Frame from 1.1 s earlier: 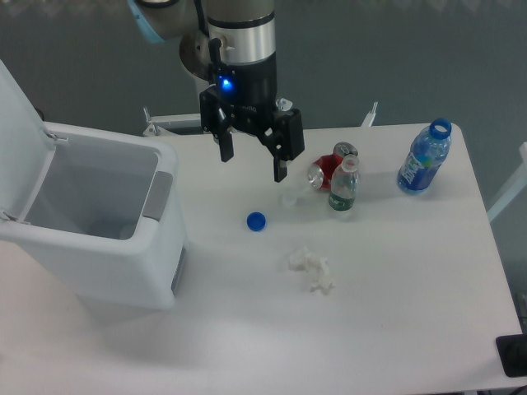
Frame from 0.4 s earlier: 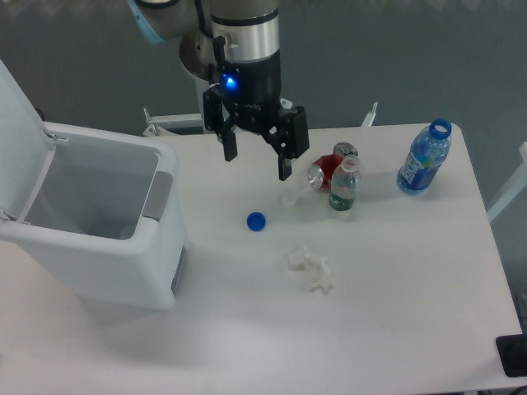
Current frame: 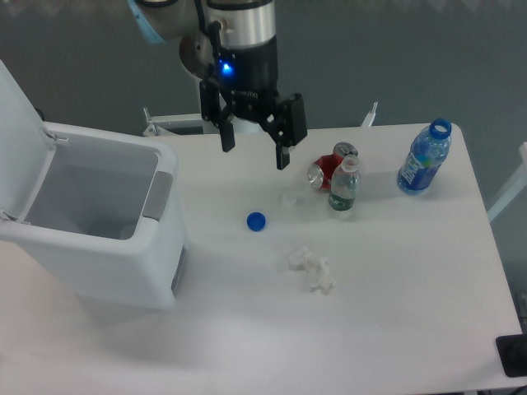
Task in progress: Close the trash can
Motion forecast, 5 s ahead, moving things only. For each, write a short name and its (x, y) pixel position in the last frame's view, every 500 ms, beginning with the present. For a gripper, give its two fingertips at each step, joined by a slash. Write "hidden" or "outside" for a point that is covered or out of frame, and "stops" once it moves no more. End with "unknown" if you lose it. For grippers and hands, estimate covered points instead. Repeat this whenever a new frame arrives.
white trash can lid: (16, 146) (16, 146) (16, 146) (16, 146) (16, 146) (16, 146) (16, 146) (16, 146) (16, 146) (20, 146) (30, 147)
gripper: (281, 165)/(231, 149) (274, 125)/(217, 119) (205, 97)/(138, 92) (104, 61)/(29, 42) (9, 42)/outside outside outside outside outside outside outside

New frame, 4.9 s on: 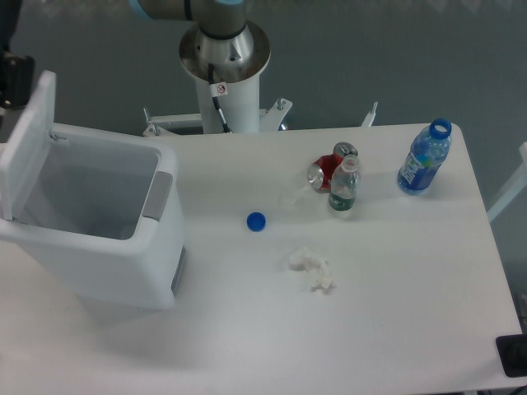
white trash can lid: (27, 146) (52, 159) (65, 171) (70, 176) (73, 179) (77, 182) stops
gripper: outside (44, 152)/outside (85, 164)/(25, 139) (111, 174)/(52, 151) (124, 180)/(66, 158) (134, 191)/(76, 170) (136, 197)/(79, 176) (136, 197)/(79, 176) (136, 198)/(80, 177) (138, 200)/(82, 179) (145, 196)/(87, 176)

